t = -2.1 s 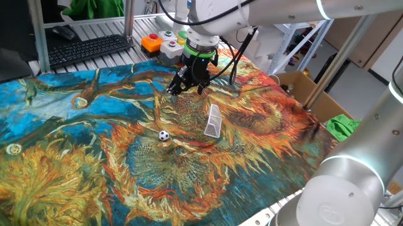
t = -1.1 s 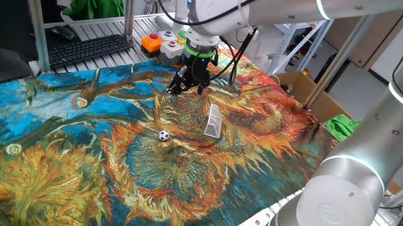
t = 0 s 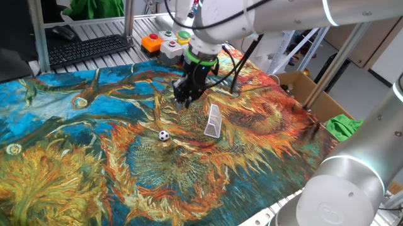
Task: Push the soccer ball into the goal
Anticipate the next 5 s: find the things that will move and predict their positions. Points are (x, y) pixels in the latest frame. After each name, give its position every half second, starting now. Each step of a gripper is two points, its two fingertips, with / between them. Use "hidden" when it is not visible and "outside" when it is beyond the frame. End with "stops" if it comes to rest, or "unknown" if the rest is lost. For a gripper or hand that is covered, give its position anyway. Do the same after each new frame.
gripper: (179, 109)/(186, 108) (174, 117)/(174, 117) (167, 125)/(167, 125) (161, 131)/(161, 131) (157, 133)/(157, 133) (155, 133)/(155, 133) (155, 133)/(155, 133) (155, 133)/(155, 133) (156, 132)/(156, 132) (155, 133)/(155, 133) (153, 135)/(153, 135)

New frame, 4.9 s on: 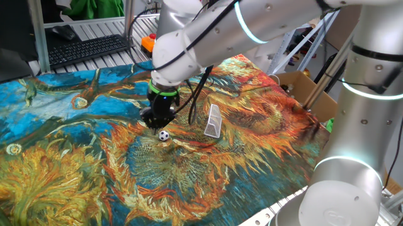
small black and white soccer ball: (164, 136) (164, 136) (164, 136) (164, 136) (164, 136) (165, 135) (167, 134) (171, 133) (173, 132) (179, 131) (178, 131)
gripper: (154, 134)/(154, 134) (151, 137)/(151, 137) (151, 138)/(151, 138) (155, 142)/(155, 142) (156, 142)/(156, 142) (158, 141)/(158, 141) (160, 139)/(160, 139) (163, 136)/(163, 136) (166, 134)/(166, 134) (169, 132)/(169, 132) (171, 135)/(171, 135)

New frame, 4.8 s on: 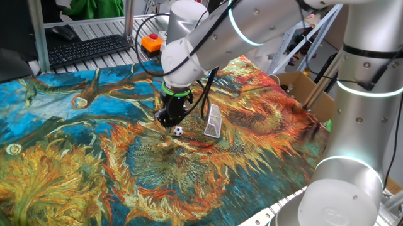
small black and white soccer ball: (178, 131) hidden hidden hidden (173, 123) (172, 122) hidden hidden (171, 122) stops
gripper: (169, 132)/(169, 132) (174, 137)/(174, 137) (178, 140)/(178, 140) (178, 136)/(178, 136) (178, 132)/(178, 132) (177, 129)/(177, 129) (176, 129)/(176, 129) (169, 129)/(169, 129) (164, 126)/(164, 126) (159, 123)/(159, 123) (161, 122)/(161, 122)

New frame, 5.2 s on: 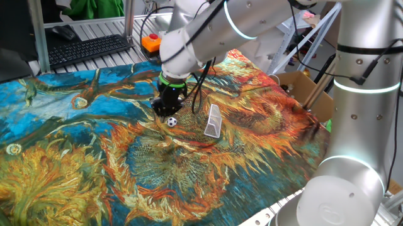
small black and white soccer ball: (171, 122) (173, 123) (175, 126) (175, 127) (175, 127) (175, 127) (175, 127) (192, 127) (204, 126) stops
gripper: (163, 121)/(163, 121) (167, 120)/(167, 120) (167, 120)/(167, 120) (164, 122)/(164, 122) (164, 128)/(164, 128) (164, 132)/(164, 132) (167, 131)/(167, 131) (179, 128)/(179, 128) (178, 129)/(178, 129) (179, 128)/(179, 128) (186, 127)/(186, 127)

